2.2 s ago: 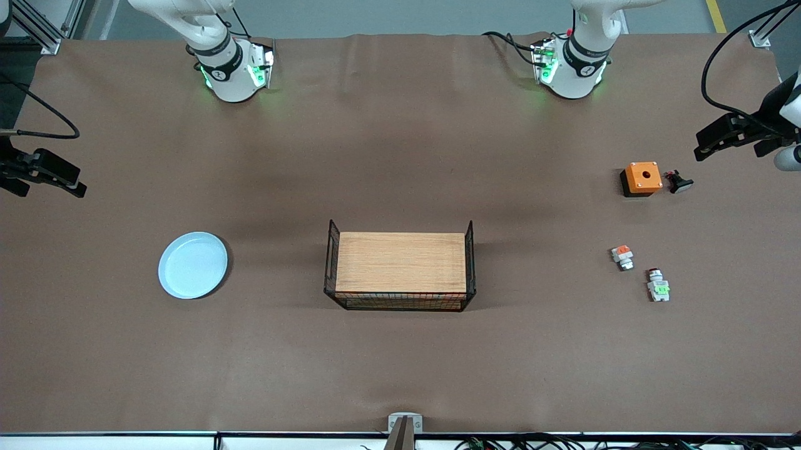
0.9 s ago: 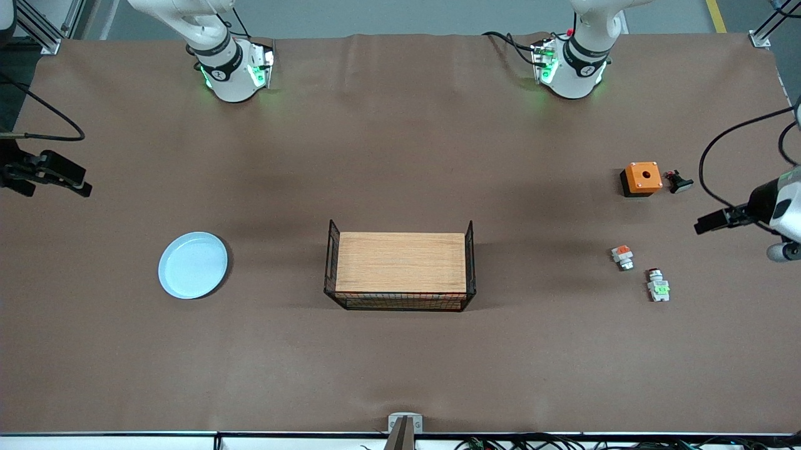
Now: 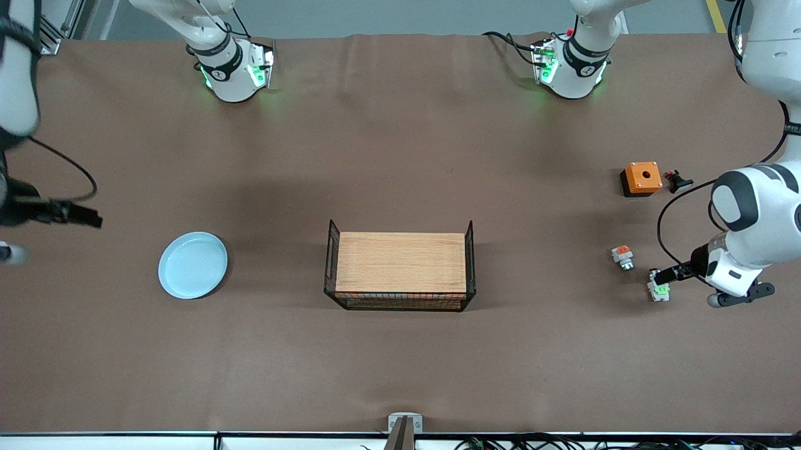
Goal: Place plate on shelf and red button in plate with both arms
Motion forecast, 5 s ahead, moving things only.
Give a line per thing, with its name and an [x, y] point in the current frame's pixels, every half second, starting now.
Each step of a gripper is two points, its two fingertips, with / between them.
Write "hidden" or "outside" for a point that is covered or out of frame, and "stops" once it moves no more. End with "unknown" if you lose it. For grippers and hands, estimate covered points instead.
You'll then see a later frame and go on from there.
light blue plate: [193, 265] [193, 265] [193, 265] [193, 265] [193, 265] [193, 265] [193, 265] [194, 264] [194, 261] [194, 241] [205, 188]
green and white push button: [658, 286] [659, 286] [661, 285] [669, 284] [692, 272] [712, 250] [713, 234] [707, 223] [690, 219] [672, 217] [669, 218]
robot's left gripper: [658, 281]/[688, 273] [654, 287]/[682, 280] [648, 287]/[673, 281] [656, 287]/[669, 284] [684, 275]/[699, 273] [703, 250]/[721, 247] [703, 230]/[722, 227] [692, 226]/[712, 222] [671, 220]/[691, 215] [658, 218]/[677, 213] [654, 219]/[673, 214]
robot's right gripper: [53, 218]/[98, 223] [85, 254]/[124, 255] [110, 255]/[145, 256] [130, 254]/[160, 257] [145, 250]/[170, 253] [152, 252]/[175, 256] [159, 254]/[171, 256] [165, 256]/[169, 257] [165, 260]/[166, 260] [158, 236]/[159, 236] [165, 165]/[166, 166]

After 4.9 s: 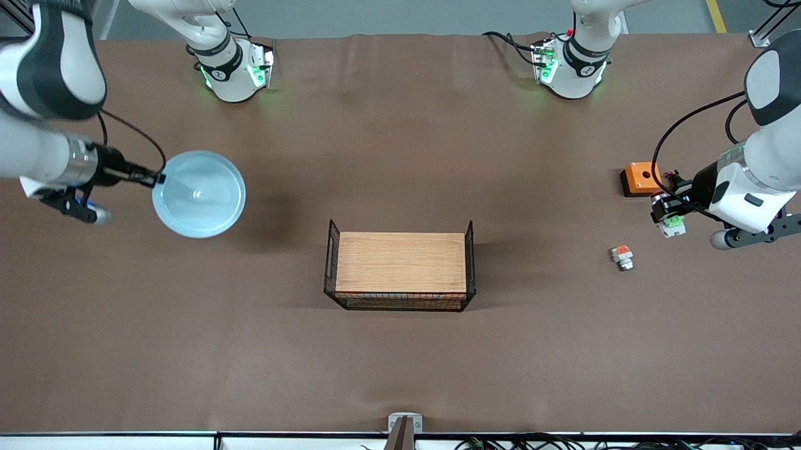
light blue plate: [199, 194] [254, 142] [332, 138] [392, 149] [410, 185] [412, 215] [411, 233] [408, 243] [406, 251] stops
green and white push button: [670, 217] [666, 219] [663, 219] [661, 219] [660, 221] [660, 225] [658, 226] [625, 225] [566, 221] [508, 227] [457, 236]
robot's left gripper: [655, 218]/[673, 214] [653, 220]/[671, 215] [652, 220]/[670, 215] [648, 220]/[666, 215] [648, 222]/[666, 217] [647, 226]/[665, 221] [647, 226]/[666, 222] [619, 226]/[637, 220] [552, 223]/[569, 214] [498, 226]/[513, 216] [441, 241]/[453, 230]
robot's right gripper: [163, 175]/[164, 175] [223, 107]/[224, 108] [324, 87]/[324, 88] [394, 104]/[394, 105] [410, 146]/[410, 147] [409, 176]/[409, 177] [411, 193]/[411, 194] [406, 208]/[406, 209] [405, 213]/[405, 215] [391, 216]/[391, 237] [384, 186]/[384, 224]

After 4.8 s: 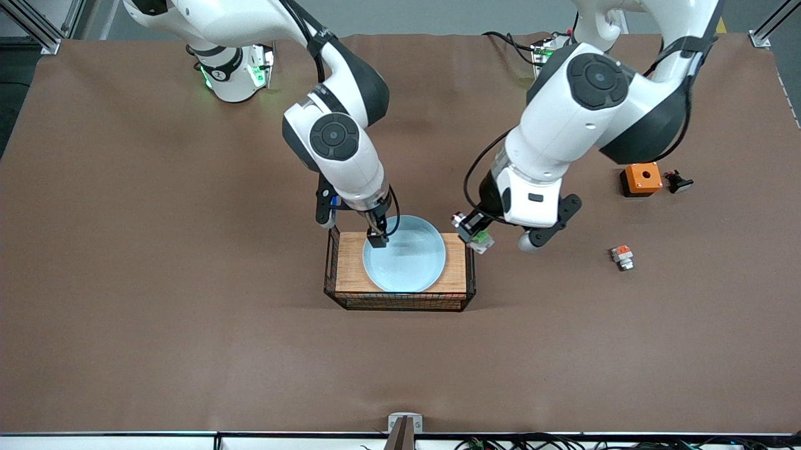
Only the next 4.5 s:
green and white push button: [474, 235] [435, 238] [421, 243] [408, 248] [402, 249] stops
robot's left gripper: [464, 238]/[477, 227] [426, 242]/[438, 230] [407, 245]/[419, 234] [400, 248]/[416, 235] [422, 258]/[450, 232] [540, 237]/[573, 208] [666, 205]/[712, 185] [704, 174]/[758, 160] [716, 160]/[773, 148] [690, 144]/[745, 133]
robot's right gripper: [385, 203]/[385, 239] [364, 145]/[367, 185] [314, 118]/[333, 157] [248, 125]/[279, 158] [193, 130]/[231, 155] [151, 147]/[192, 162] [111, 152]/[155, 158] [68, 152]/[113, 155] [42, 145]/[92, 149] [34, 143]/[85, 147]

